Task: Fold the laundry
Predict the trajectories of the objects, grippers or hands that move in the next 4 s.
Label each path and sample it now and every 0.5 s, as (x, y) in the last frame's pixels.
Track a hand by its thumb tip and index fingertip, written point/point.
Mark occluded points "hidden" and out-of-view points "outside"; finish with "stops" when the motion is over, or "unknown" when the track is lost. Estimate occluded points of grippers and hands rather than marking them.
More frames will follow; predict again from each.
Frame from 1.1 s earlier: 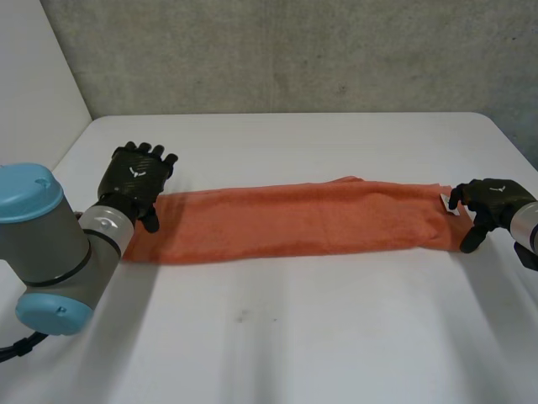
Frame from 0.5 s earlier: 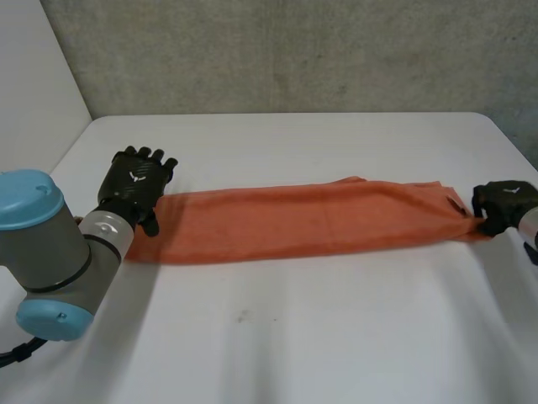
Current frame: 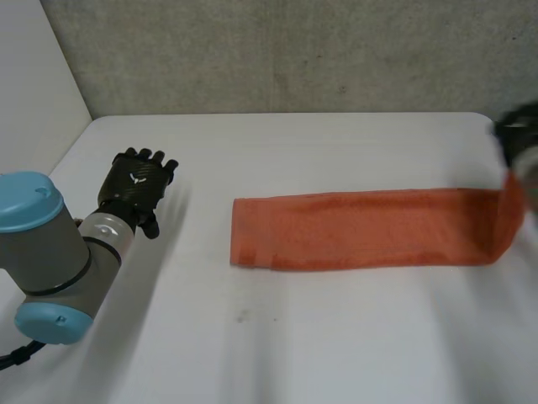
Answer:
orange towel: (378, 227) (329, 227) (329, 227) (326, 228) (322, 228) (318, 229) (309, 232) (290, 235) (295, 234)
left robot hand: (152, 236)/(174, 163) (154, 236)/(175, 163) (247, 226)/(275, 151) (239, 247)/(266, 183) (231, 268)/(257, 214) (218, 274)/(244, 221) (209, 261)/(234, 201) (232, 222)/(248, 157) (270, 237)/(282, 181)
right robot hand: (513, 175)/(507, 163) (259, 251)/(247, 238) (403, 240)/(383, 174) (403, 254)/(385, 199) (404, 269)/(388, 224) (375, 238)/(359, 211) (332, 202)/(310, 182) (318, 248)/(273, 188) (324, 239)/(297, 178)

